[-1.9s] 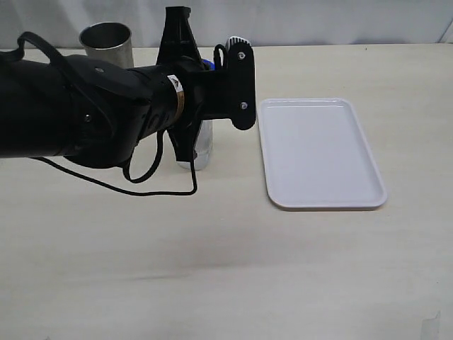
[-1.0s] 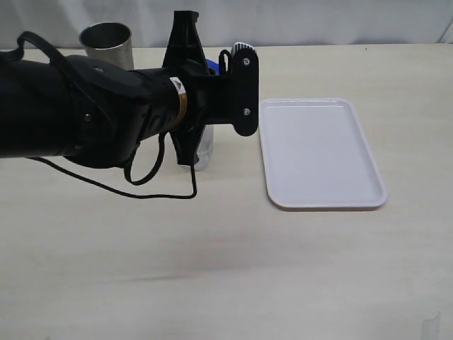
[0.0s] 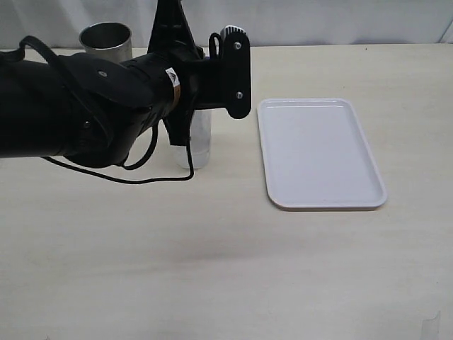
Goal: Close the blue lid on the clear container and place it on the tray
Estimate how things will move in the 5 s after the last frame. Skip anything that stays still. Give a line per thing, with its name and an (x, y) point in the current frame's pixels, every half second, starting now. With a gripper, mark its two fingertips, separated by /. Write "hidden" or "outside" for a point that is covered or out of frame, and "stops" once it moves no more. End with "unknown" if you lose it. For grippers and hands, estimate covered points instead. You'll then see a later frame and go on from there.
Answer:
robot's left gripper: (198, 62)/(198, 64) (196, 59)/(196, 60) (186, 48)/(187, 50) (177, 43)/(178, 45) (165, 39)/(166, 41) (166, 26)/(167, 28) (173, 28)/(174, 30) (172, 23)/(173, 25) (183, 34)/(183, 36) (190, 47)/(191, 49) (205, 64)/(206, 66)

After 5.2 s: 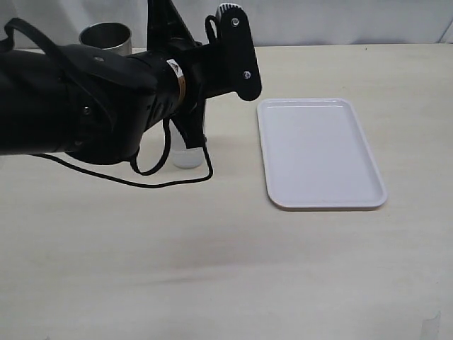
robot's left gripper: (202, 66)/(202, 68) (204, 80)/(204, 82) (202, 89)/(202, 91) (202, 96)/(203, 98) (202, 96)/(203, 98) (202, 95)/(203, 96) (197, 91)/(198, 93) (202, 92)/(203, 94) (202, 92)/(203, 94) (201, 87)/(208, 100) (191, 74)/(212, 112)

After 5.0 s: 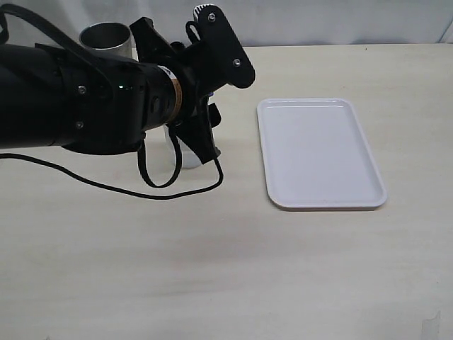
blue lid with four tabs: (181, 82) hidden hidden (168, 233) (168, 233) (168, 233) (168, 233) (168, 233) (168, 233) (171, 231) (175, 229)
robot's left gripper: (191, 74)/(212, 112) (189, 84)/(212, 126) (179, 95)/(199, 138) (173, 91)/(193, 135) (103, 123)/(124, 141) (85, 184)/(111, 192) (108, 217)/(137, 226) (131, 254)/(161, 276) (136, 249)/(167, 272) (142, 252)/(172, 277) (142, 247)/(170, 269)

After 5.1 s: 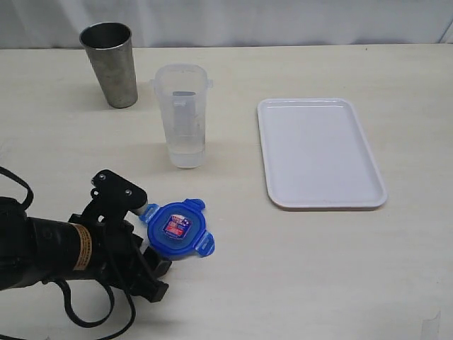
blue lid with four tabs: (176, 229) (179, 229) (183, 230) (191, 225) (199, 218) (201, 216) stops
robot's left gripper: (141, 247)/(169, 269) (153, 254)/(180, 277) (159, 249)/(189, 268) (158, 260)/(189, 277) (175, 251)/(196, 262) (151, 237)/(152, 237) (165, 184)/(170, 229) (157, 172)/(168, 218) (96, 157)/(119, 193) (145, 170)/(136, 217) (158, 186)/(150, 227)

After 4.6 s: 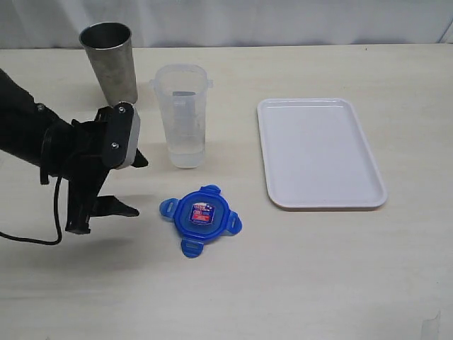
blue lid with four tabs: (202, 216) (202, 216) (202, 216) (202, 216) (202, 216) (208, 216) (208, 211) (209, 190) (218, 179) (225, 123) (224, 64)
robot's left gripper: (145, 165)/(136, 211) (163, 188)/(154, 228) (181, 192)/(174, 231) (182, 196)/(175, 235) (182, 196)/(175, 232) (180, 203)/(177, 224) (180, 203)/(178, 224) (181, 170)/(180, 192) (205, 161)/(203, 187) (206, 95)/(209, 125) (198, 37)/(208, 68)

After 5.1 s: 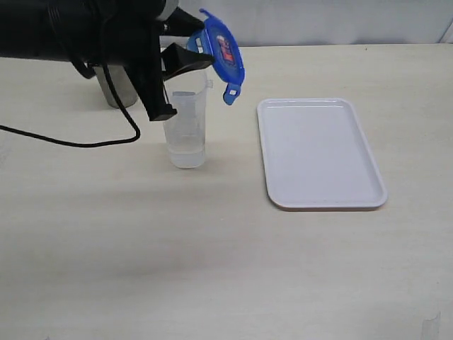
blue lid with four tabs: (223, 52) (214, 45) (206, 55) (198, 67) (193, 73) (193, 72) (180, 69) (183, 74) stops
robot's left gripper: (201, 23)/(211, 55) (189, 16)/(194, 45) (183, 28)/(186, 53) (169, 48)/(172, 69) (163, 58)/(165, 80) (162, 61)/(165, 82) (150, 59)/(153, 78) (153, 71)/(156, 90) (153, 71)/(156, 90) (153, 70)/(156, 92) (147, 62)/(152, 97)

